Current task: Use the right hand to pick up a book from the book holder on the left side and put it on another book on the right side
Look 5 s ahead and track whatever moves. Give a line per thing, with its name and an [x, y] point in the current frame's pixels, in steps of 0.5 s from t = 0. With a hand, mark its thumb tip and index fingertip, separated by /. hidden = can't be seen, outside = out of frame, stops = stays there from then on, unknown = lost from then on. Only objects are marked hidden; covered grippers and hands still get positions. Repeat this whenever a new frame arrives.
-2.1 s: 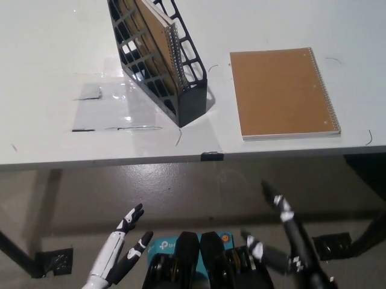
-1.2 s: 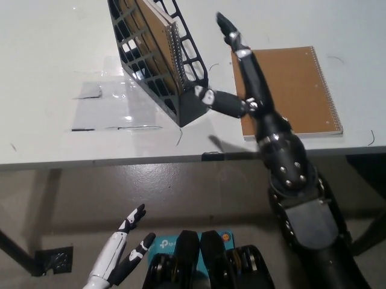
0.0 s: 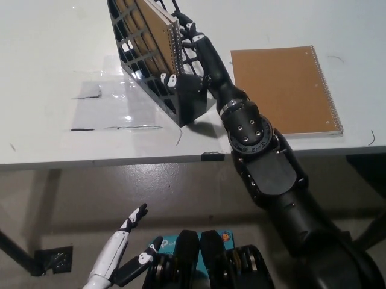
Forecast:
brown spiral notebook: [152, 45] [152, 44] [151, 44] [147, 42] [147, 40] [162, 35] [169, 28] [173, 12] [188, 2] hidden [274, 18]
right robot hand: [162, 76]/[174, 13] [161, 82]/[177, 20] [153, 71]/[171, 11] [152, 57]/[172, 17] [157, 49]/[177, 25] [177, 31]/[200, 22] [190, 20]/[212, 15] outside outside outside outside

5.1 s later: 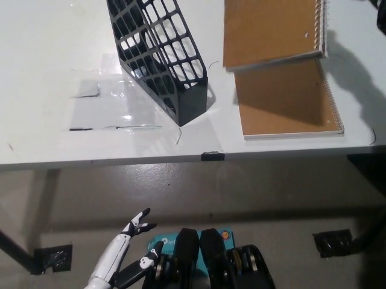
brown spiral notebook: [274, 18] [273, 52] [274, 65] [273, 59] [275, 72] [277, 85] [277, 89] [278, 91] [279, 93] [280, 94] [276, 94]
left robot hand: [162, 242]/[149, 210] [161, 242]/[150, 211] [160, 243]/[151, 213] [160, 243]/[152, 214] [159, 243]/[150, 213] [157, 242]/[147, 211] [152, 239]/[143, 210] [147, 231]/[143, 205] [148, 217]/[143, 189] [147, 200]/[142, 172] [145, 192]/[138, 162]
right robot hand: outside outside [306, 13]/[318, 14] [308, 14]/[321, 8] [320, 42]/[328, 26] [345, 47]/[349, 29] [334, 43]/[340, 16] [288, 125]/[281, 75] [264, 182]/[260, 124] [261, 191]/[270, 115] [277, 202]/[296, 155]

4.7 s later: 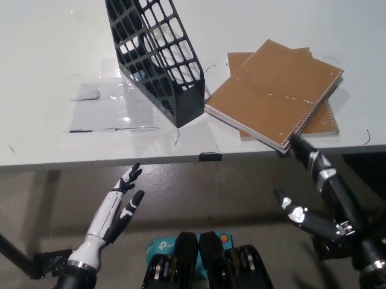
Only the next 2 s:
left robot hand: [142, 191]/[139, 163] [146, 192]/[138, 162] [145, 203]/[137, 173] [145, 207]/[136, 177] [143, 213]/[135, 184]
right robot hand: [276, 191]/[292, 137] [278, 209]/[298, 166] [283, 217]/[296, 172] [277, 222]/[287, 176] [262, 204]/[272, 169]

